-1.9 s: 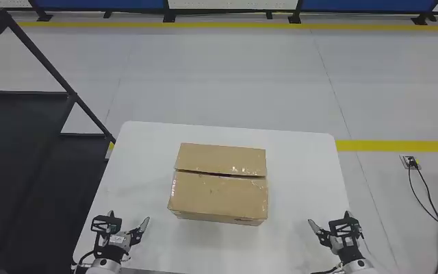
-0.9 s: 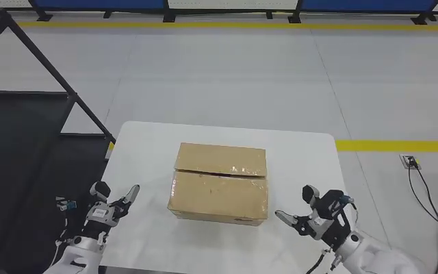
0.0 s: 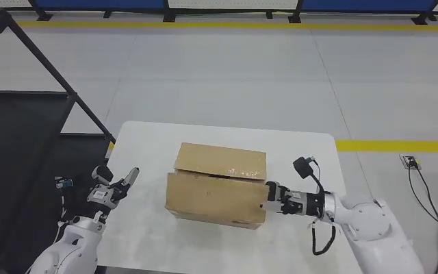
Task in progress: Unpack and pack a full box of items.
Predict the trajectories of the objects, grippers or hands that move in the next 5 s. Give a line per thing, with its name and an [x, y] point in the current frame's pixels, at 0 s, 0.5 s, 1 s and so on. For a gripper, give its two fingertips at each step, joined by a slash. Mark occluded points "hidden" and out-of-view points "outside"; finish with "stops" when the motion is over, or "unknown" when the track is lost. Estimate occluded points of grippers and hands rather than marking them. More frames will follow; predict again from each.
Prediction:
cardboard box: [217, 185] [216, 187] [216, 192] [216, 196] [216, 195] [216, 193] stops
robot's left gripper: [102, 168]/[139, 170] [118, 171]/[153, 181] [145, 193]/[173, 225] [145, 197]/[172, 229] [146, 196]/[174, 227] [148, 198]/[177, 229] [149, 199]/[178, 230] [149, 199]/[178, 230] [151, 203]/[180, 233] [156, 206]/[184, 238] [142, 196]/[174, 223]
robot's right gripper: [262, 207]/[265, 188] [267, 248]/[260, 211] [262, 261]/[259, 227] [270, 232]/[260, 211] [257, 178]/[255, 192] [258, 152]/[252, 167] [253, 131]/[253, 144] [243, 122]/[243, 140] [234, 113]/[248, 132] [234, 118]/[251, 136] [232, 113]/[243, 132]

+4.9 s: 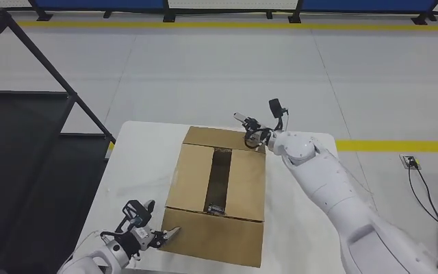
shiny metal part: [216, 210] [216, 210] [216, 210] [222, 211] [222, 208] [223, 205] [223, 204] [222, 207] stops
robot's left gripper: [150, 200]/[180, 230] [119, 192]/[157, 204] [133, 189]/[170, 200] [142, 190]/[178, 204] [125, 188]/[164, 198] [129, 190]/[169, 212] [151, 192]/[189, 222] [140, 185]/[182, 204] [127, 188]/[169, 202] [116, 192]/[159, 203] [111, 198]/[153, 207]
robot's right gripper: [235, 113]/[248, 133] [229, 124]/[235, 139] [219, 145]/[232, 159] [209, 155]/[226, 167] [198, 155]/[215, 171] [196, 143]/[204, 163] [181, 146]/[191, 166] [174, 158]/[183, 175] [176, 147]/[183, 166] [176, 145]/[184, 165] [159, 152]/[173, 172]

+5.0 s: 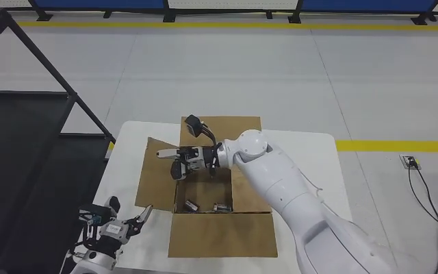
robot's left gripper: [111, 198]/[153, 207] [109, 200]/[149, 205] [111, 201]/[152, 205] [108, 203]/[148, 205] [93, 199]/[139, 203] [97, 194]/[149, 207] [173, 176]/[216, 205] [187, 174]/[229, 203] [210, 186]/[242, 194] [230, 188]/[259, 188] [236, 181]/[268, 187]
robot's right gripper: [159, 152]/[173, 172] [156, 155]/[172, 173] [169, 153]/[180, 168] [177, 147]/[185, 162] [190, 137]/[194, 153] [220, 130]/[216, 145] [275, 135]/[260, 140] [291, 136]/[271, 141] [304, 159]/[295, 151] [339, 165]/[324, 156] [343, 161]/[328, 152]

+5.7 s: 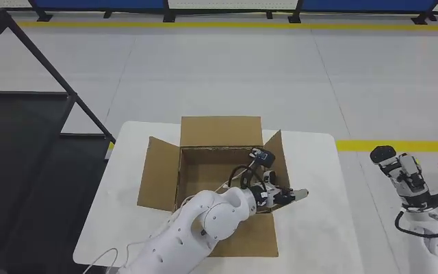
robot's left gripper: [272, 176]/[310, 194] [272, 179]/[311, 199] [279, 187]/[318, 203] [287, 182]/[327, 198] [254, 167]/[299, 188] [194, 180]/[233, 192] [162, 184]/[194, 185] [107, 206]/[125, 201] [105, 206]/[119, 197] [89, 202]/[86, 183] [89, 202]/[86, 183]
robot's right gripper: [407, 156]/[378, 147] [405, 153]/[376, 147] [410, 161]/[380, 154] [420, 164]/[386, 154] [391, 162]/[365, 148] [367, 163]/[346, 147] [280, 173]/[283, 153] [214, 180]/[235, 154] [210, 183]/[234, 157] [205, 187]/[239, 170] [210, 198]/[244, 184]

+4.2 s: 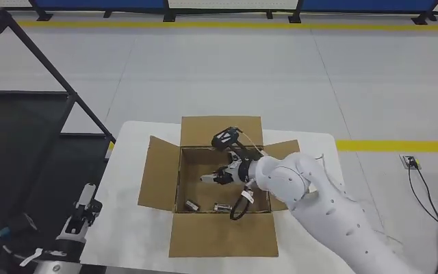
shiny metal part: [222, 208] [222, 208] [222, 208] [222, 208] [222, 208] [222, 206] [218, 202] [221, 199] [224, 196] [222, 194] [216, 193]
robot's right gripper: [201, 180]/[232, 158] [205, 196]/[239, 181] [208, 200]/[242, 185] [217, 211]/[241, 182] [217, 214]/[239, 182] [218, 215]/[241, 184] [212, 199]/[240, 176] [215, 196]/[242, 173] [219, 192]/[245, 169] [219, 191]/[236, 163] [217, 200]/[228, 169]

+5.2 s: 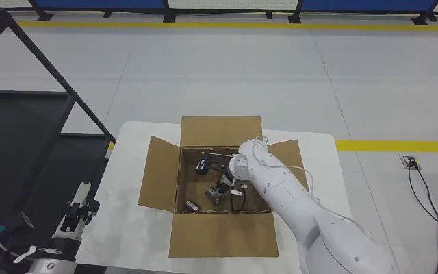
shiny metal part: [214, 193] [216, 191] [219, 188] [219, 188] [219, 188] [219, 188] hidden [214, 186] [216, 189] [222, 186] [229, 183]
robot's right gripper: [213, 198]/[227, 168] [219, 196]/[236, 168] [211, 206]/[232, 176] [209, 198]/[237, 173] [207, 196]/[233, 170] [209, 197]/[232, 169] [213, 201]/[228, 179] [211, 193]/[218, 182] [205, 188]/[213, 177] [218, 180]/[230, 170] [217, 179]/[229, 169]

